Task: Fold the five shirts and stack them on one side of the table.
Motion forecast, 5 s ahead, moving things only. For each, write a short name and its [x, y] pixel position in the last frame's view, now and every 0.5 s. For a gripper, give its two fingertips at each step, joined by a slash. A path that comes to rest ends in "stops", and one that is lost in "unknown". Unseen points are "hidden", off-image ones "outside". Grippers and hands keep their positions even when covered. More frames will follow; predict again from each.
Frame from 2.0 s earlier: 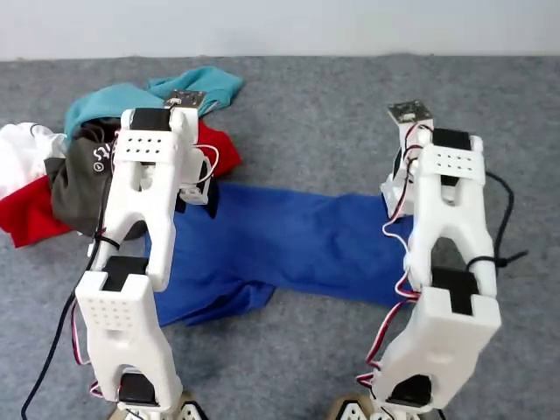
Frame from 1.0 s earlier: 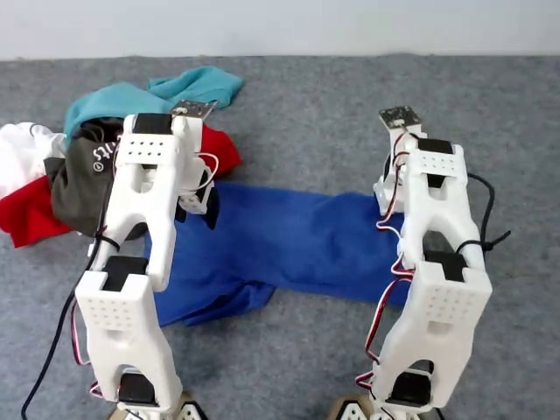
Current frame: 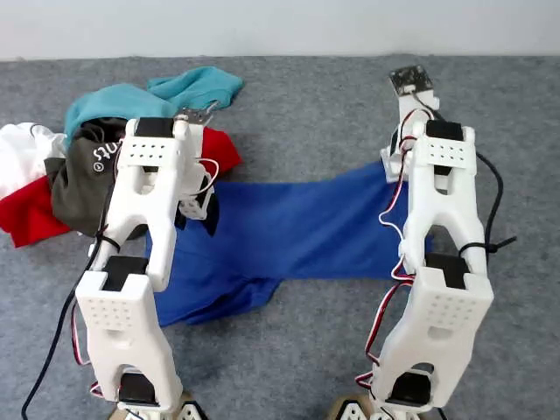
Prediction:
blue shirt: [282, 237] [293, 227] [293, 227] [293, 227] [293, 227] [293, 227] [293, 227] [293, 226] [294, 225] [298, 224] [299, 224]
right gripper: [406, 175]/[412, 175] [411, 171]/[421, 171] [416, 197]/[430, 199] [421, 223]/[438, 227] [422, 243]/[441, 247] [418, 258]/[438, 264] [417, 254]/[437, 259] [410, 247]/[431, 251] [417, 224]/[436, 228] [430, 211]/[442, 214] [432, 212]/[444, 215]

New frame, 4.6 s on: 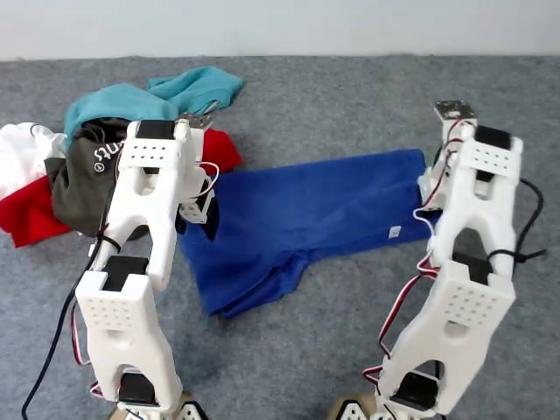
blue shirt: [298, 224] [299, 224] [301, 225] [303, 225] [303, 225] [310, 226] [318, 227] stops
left gripper: [182, 234]/[212, 241] [182, 234]/[212, 241] [182, 234]/[212, 241] [182, 234]/[212, 241] [182, 234]/[212, 241] [182, 234]/[212, 241] [184, 237]/[214, 243] [197, 249]/[226, 257] [221, 269]/[248, 282] [245, 290]/[270, 307] [262, 305]/[285, 326]
right gripper: [432, 208]/[443, 211] [432, 213]/[444, 216] [432, 217]/[444, 220] [433, 221]/[446, 225] [438, 221]/[449, 224] [449, 221]/[457, 224] [456, 234]/[464, 237] [453, 236]/[461, 240] [448, 234]/[456, 238] stops

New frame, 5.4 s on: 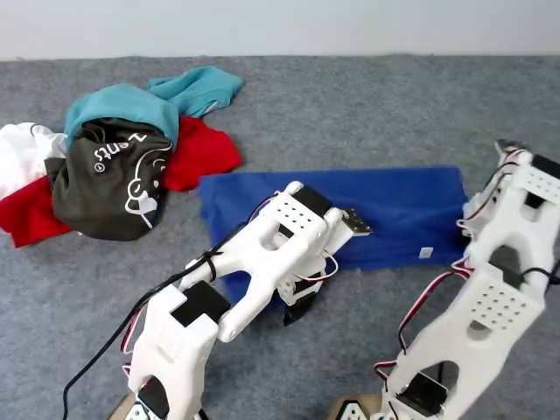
blue shirt: [327, 228] [344, 233] [344, 233] [345, 233] [346, 232] [353, 229] [361, 225] stops
left gripper: [262, 304]/[284, 325] [267, 275]/[290, 296] [228, 226]/[256, 242] [217, 214]/[246, 228] [224, 225]/[253, 242] [227, 233]/[255, 250] stops
right gripper: [466, 238]/[474, 241] [485, 248]/[492, 252] [493, 234]/[507, 242] [484, 218]/[501, 225] [464, 199]/[482, 204] [469, 188]/[478, 191] [471, 177]/[484, 181] [477, 189]/[497, 195] [487, 215]/[506, 223] [490, 226]/[508, 235] [490, 232]/[504, 240]

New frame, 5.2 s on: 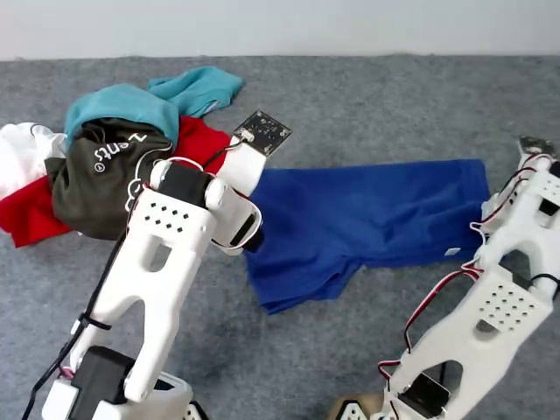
left gripper: [227, 234]/[255, 251] [227, 234]/[255, 251] [227, 234]/[255, 251] [225, 238]/[253, 256] [243, 274]/[267, 297] [256, 294]/[277, 319] [254, 294]/[274, 317] [250, 295]/[270, 318] [265, 296]/[277, 307] [265, 273]/[276, 282] [266, 250]/[275, 258]
right gripper: [489, 234]/[502, 241] [495, 239]/[506, 245] [501, 243]/[510, 249] [504, 249]/[514, 256] [506, 251]/[520, 260] [503, 264]/[519, 275] [500, 275]/[516, 287] [500, 276]/[516, 289] [500, 276]/[516, 289] [496, 278]/[513, 291] [491, 280]/[509, 292]

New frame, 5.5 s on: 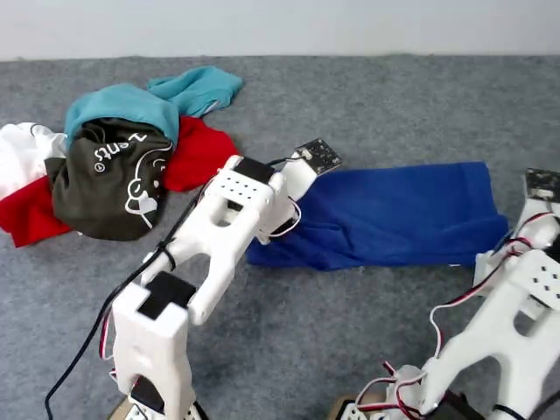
left gripper: [266, 227]/[275, 233] [252, 214]/[274, 229] [207, 213]/[234, 224] [208, 210]/[235, 220] [225, 189]/[251, 198] [235, 212]/[251, 217] [236, 208]/[251, 213] [225, 207]/[248, 215] [224, 212]/[249, 221] stops
right gripper: [487, 282]/[506, 294] [457, 273]/[479, 281] [395, 270]/[420, 270] [355, 247]/[380, 242] [352, 248]/[376, 242] [368, 245]/[391, 242] [368, 245]/[391, 242] [367, 243]/[390, 240] [348, 247]/[371, 241] [328, 250]/[350, 242] [326, 246]/[348, 238]

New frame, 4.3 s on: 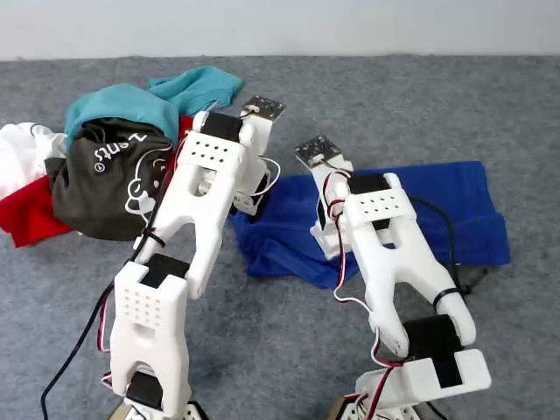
left gripper: [227, 214]/[253, 223] [227, 214]/[253, 223] [227, 214]/[253, 223] [227, 218]/[251, 227] [229, 228]/[249, 236] [229, 228]/[249, 236] [233, 224]/[253, 232] [237, 219]/[258, 227] [254, 229]/[273, 239] [252, 242]/[269, 251] [251, 253]/[265, 262]
right gripper: [330, 252]/[352, 244] [326, 246]/[348, 238] [326, 245]/[348, 237] [327, 250]/[348, 242] [327, 242]/[349, 234] [337, 226]/[358, 219] [351, 223]/[372, 218] [366, 224]/[387, 221] [379, 233]/[400, 231] [382, 255]/[403, 254] [385, 272]/[405, 272]

